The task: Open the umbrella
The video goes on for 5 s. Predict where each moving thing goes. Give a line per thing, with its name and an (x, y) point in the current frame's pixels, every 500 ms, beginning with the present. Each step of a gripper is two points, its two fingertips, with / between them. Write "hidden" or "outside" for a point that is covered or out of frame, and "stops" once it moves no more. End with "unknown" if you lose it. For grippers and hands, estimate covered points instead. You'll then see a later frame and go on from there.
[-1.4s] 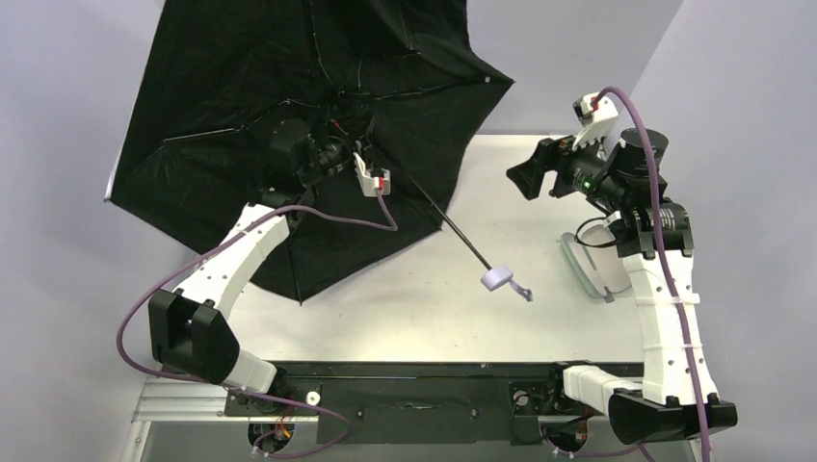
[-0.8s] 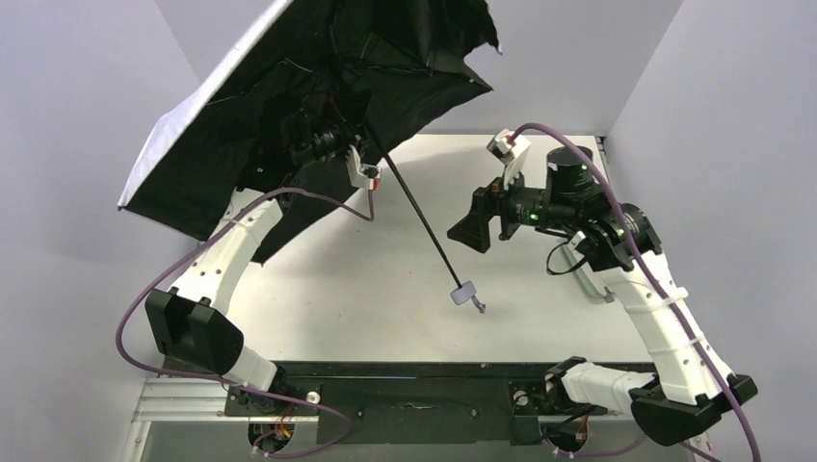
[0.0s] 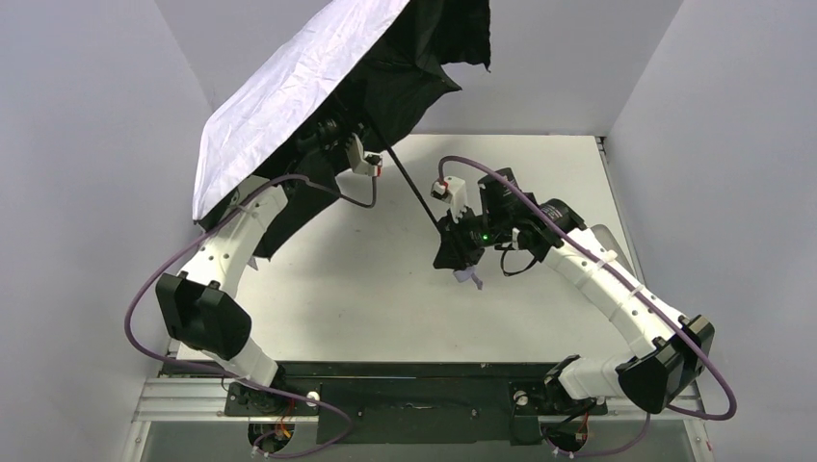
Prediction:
lavender umbrella with black lining: (324, 97) (331, 90) (334, 81) (339, 86) (338, 92) (337, 98) (337, 94) (339, 73) (342, 57) (339, 55) (356, 66)
robot's left gripper: (366, 81)/(366, 83) (370, 77)/(370, 78) (375, 61)/(375, 62) (370, 60)/(369, 61) (364, 58)/(364, 59) (355, 60)/(348, 74) (361, 80)/(353, 104) (356, 108)/(371, 150) (388, 97)/(413, 111) (409, 88)/(424, 89) (429, 97)/(429, 97)
robot's right gripper: (434, 265)/(435, 264) (443, 259)/(443, 259) (446, 247)/(447, 246) (450, 244)/(451, 243) (448, 236)/(448, 235) (432, 245)/(433, 245) (423, 235)/(423, 235) (419, 220)/(419, 220) (413, 213)/(413, 213) (412, 214)/(413, 214) (418, 228)/(429, 219)

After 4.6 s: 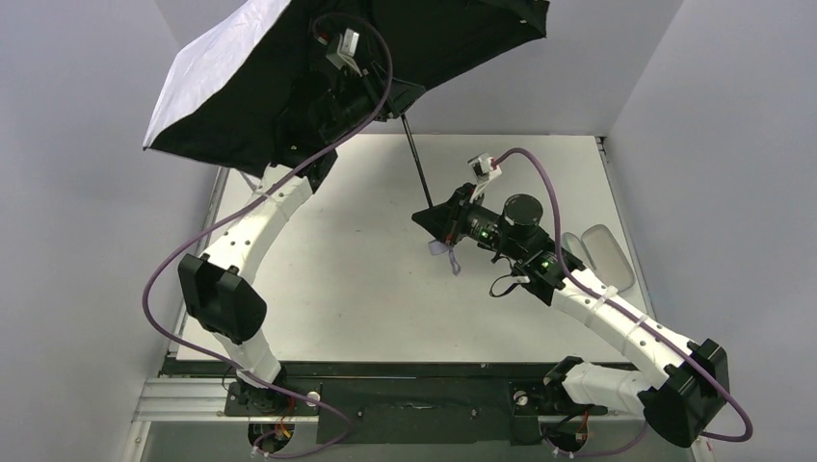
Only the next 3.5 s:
lavender umbrella with black lining: (338, 55) (360, 69) (426, 113) (474, 153) (468, 194) (465, 223) stops
robot's left gripper: (416, 87)/(423, 87) (428, 106)/(429, 106) (466, 168)/(467, 169) (487, 204)/(488, 204) (481, 222)/(482, 223) (438, 222)/(456, 242) (361, 241)/(382, 265) (291, 252)/(320, 275)
robot's right gripper: (412, 216)/(412, 216) (424, 234)/(443, 215) (480, 289)/(500, 254) (502, 327)/(509, 298) (500, 337)/(502, 310) (499, 340)/(499, 316) (512, 342)/(513, 306) (527, 324)/(539, 290)

